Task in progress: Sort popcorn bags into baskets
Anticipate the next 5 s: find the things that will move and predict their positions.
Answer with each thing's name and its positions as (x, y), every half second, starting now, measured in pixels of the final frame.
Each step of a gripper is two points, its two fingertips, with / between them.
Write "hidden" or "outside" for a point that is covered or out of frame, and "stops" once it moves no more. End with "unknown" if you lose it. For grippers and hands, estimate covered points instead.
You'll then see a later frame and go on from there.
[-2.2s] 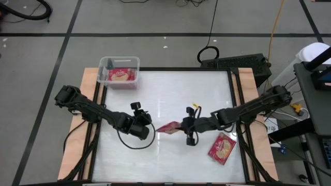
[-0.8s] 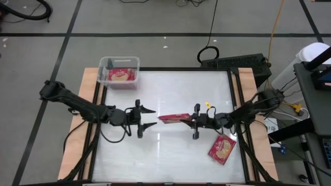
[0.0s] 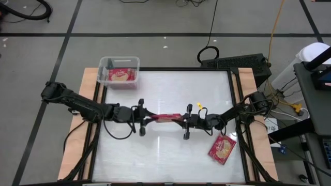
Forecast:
red popcorn bag: (166, 118) (164, 117) (145, 98) (126, 73) (123, 70) (120, 73) stops
robot's left gripper: (158, 116)/(159, 119) (156, 116)/(156, 117) (135, 97)/(135, 98) (119, 76)/(119, 76) (115, 71)/(116, 71) (112, 73)/(112, 74) (113, 76)/(113, 77) (112, 78)/(112, 78) (107, 73)/(109, 75) stops

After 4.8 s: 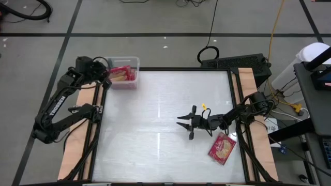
red popcorn bag: (118, 74) (118, 71) (126, 66) (136, 55) (128, 64) (121, 70) (122, 72) (123, 72) (122, 72) stops
robot's left gripper: (107, 72)/(109, 74) (109, 69)/(111, 71) (116, 68)/(116, 68) (125, 57)/(126, 57) (120, 63)/(120, 63) (113, 69)/(113, 70) (114, 72)/(115, 72) (113, 67)/(115, 70) (119, 63)/(122, 67) (123, 67)/(125, 69) (123, 73)/(123, 74)
robot's right gripper: (176, 122)/(177, 118) (176, 122)/(177, 118) (176, 122)/(177, 118) (176, 122)/(177, 118) (176, 128)/(176, 124) stops

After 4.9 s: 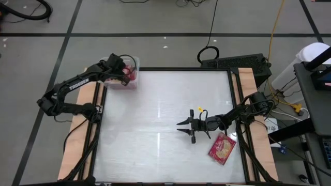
robot's left gripper: (122, 74)/(122, 74) (121, 69)/(121, 69) (126, 71)/(126, 71) (128, 70)/(129, 70) (126, 66)/(126, 66) (120, 71)/(120, 71) (121, 74)/(121, 74) (119, 73)/(119, 73) (122, 79)/(122, 79) (121, 70)/(121, 70) (142, 88)/(142, 88)
robot's right gripper: (176, 129)/(176, 125) (176, 128)/(176, 124) (175, 122)/(175, 118) (172, 120)/(173, 117) (173, 121)/(173, 117) (173, 121)/(173, 117) (173, 121)/(173, 117) (173, 121)/(173, 117) (173, 122)/(173, 118) stops

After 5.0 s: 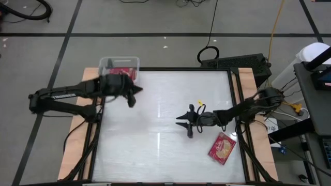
red popcorn bag: (222, 149) (222, 149) (222, 149) (222, 149) (222, 149) (219, 151) (216, 155) (210, 153) (204, 143) (200, 136) (199, 134)
robot's left gripper: (142, 88)/(142, 88) (155, 115)/(155, 115) (163, 128)/(162, 129) (165, 132)/(165, 133) (164, 136)/(164, 138) (164, 136)/(164, 138) (164, 136)/(164, 138) (164, 136)/(164, 137) (173, 134)/(173, 138) (186, 134)/(187, 144) (189, 133)/(191, 141)
robot's right gripper: (175, 122)/(176, 119) (187, 140)/(187, 136) (209, 153)/(209, 148) (221, 143)/(221, 137) (223, 139)/(221, 131) (220, 142)/(220, 137) (217, 144)/(217, 143) (212, 140)/(212, 140) (206, 130)/(206, 130) (203, 123)/(203, 123) (202, 121)/(202, 121)

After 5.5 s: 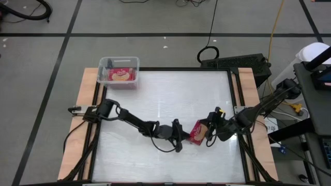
red popcorn bag: (198, 132) (193, 131) (186, 131) (179, 133) (179, 132) (179, 132) (179, 132) (178, 133) (177, 133) (177, 131) (170, 126)
robot's left gripper: (191, 136)/(191, 136) (186, 133)/(186, 133) (173, 130)/(173, 131) (167, 132)/(166, 133) (168, 132)/(168, 132) (168, 131)/(168, 132) (165, 125)/(166, 132) (164, 130)/(165, 137) (167, 131)/(167, 138) (168, 132)/(169, 133) (163, 126)/(163, 127)
robot's right gripper: (200, 121)/(200, 121) (200, 123)/(201, 121) (200, 125)/(201, 120) (196, 132)/(197, 125) (186, 136)/(187, 128) (183, 134)/(183, 133) (183, 134)/(183, 133) (182, 134)/(182, 134) (182, 134)/(182, 133) (182, 133)/(182, 132) (180, 129)/(181, 125)

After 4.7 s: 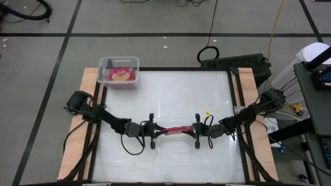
red popcorn bag: (177, 130) (163, 120) (138, 92) (125, 70) (122, 60) (121, 66) (120, 72) (120, 74) stops
robot's left gripper: (168, 130)/(169, 132) (156, 121)/(156, 122) (130, 93)/(130, 94) (119, 73)/(119, 74) (115, 62)/(116, 63) (111, 66)/(112, 66) (113, 72)/(113, 73) (111, 71)/(112, 73) (111, 69)/(113, 73) (120, 71)/(122, 75) (125, 67)/(132, 73)
robot's right gripper: (182, 132)/(182, 131) (180, 126)/(181, 120) (180, 125)/(181, 120) (181, 128)/(181, 122) (181, 129)/(182, 123) (182, 134)/(182, 128) (182, 134)/(182, 128) (182, 134)/(182, 128) (182, 134)/(182, 128) (182, 134)/(182, 128) (180, 124)/(181, 119)

